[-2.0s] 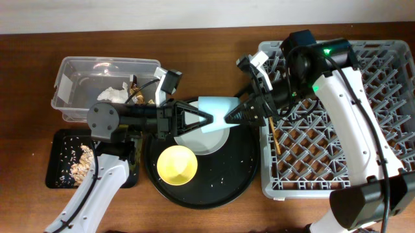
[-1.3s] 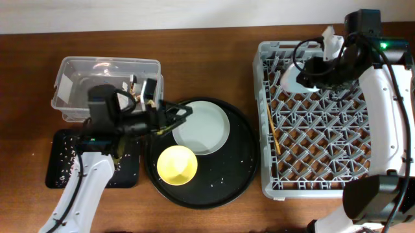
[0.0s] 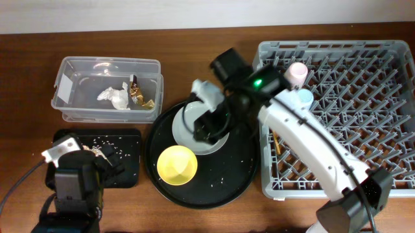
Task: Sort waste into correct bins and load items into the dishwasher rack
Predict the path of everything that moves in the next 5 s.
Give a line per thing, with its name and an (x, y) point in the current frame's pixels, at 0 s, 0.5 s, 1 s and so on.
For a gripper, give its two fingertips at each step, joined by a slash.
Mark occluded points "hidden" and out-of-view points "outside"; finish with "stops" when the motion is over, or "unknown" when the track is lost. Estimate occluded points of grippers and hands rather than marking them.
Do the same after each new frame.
yellow bowl: (177, 165) (177, 165) (177, 165) (231, 88) (270, 61) (298, 69) (326, 76) (331, 78) (331, 78) hidden hidden
pale grey plate: (201, 127) (201, 127) (201, 127) (201, 127) (201, 127) (201, 127) (201, 127) (201, 127) (201, 127) (304, 89) (310, 100)
robot's left gripper: (73, 168)/(109, 147) (53, 182)/(84, 152) stops
robot's right gripper: (196, 139)/(211, 126) (160, 181)/(166, 172) (160, 186)/(163, 180) (168, 163)/(168, 162) (331, 48)/(331, 48) (354, 65)/(354, 66) (344, 62)/(346, 64) (214, 116)/(224, 112) (224, 124)/(231, 122) (331, 85)/(331, 85) (391, 94)/(391, 94)

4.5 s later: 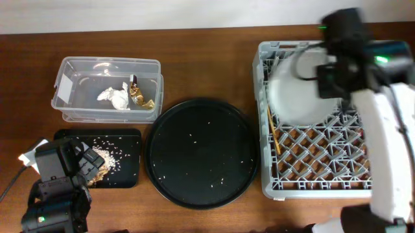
pale grey plate: (304, 89) (310, 100) (316, 111) (322, 115) (329, 114) (336, 114) stops
robot's left gripper: (54, 182)/(84, 152) (54, 182)/(84, 152) (54, 182)/(84, 152) (54, 182)/(84, 152) (54, 182)/(84, 152) (54, 182)/(84, 152) (54, 181)/(84, 152) (54, 181)/(84, 152) (54, 181)/(84, 152) (99, 137)/(127, 130) (103, 149)/(138, 145)
robot's right gripper: (331, 85)/(331, 85) (391, 94)/(391, 94) (337, 85)/(367, 79) (294, 111)/(294, 111) (319, 80)/(330, 82) (292, 69)/(324, 76) (312, 145)/(353, 141) (288, 143)/(322, 139) stops

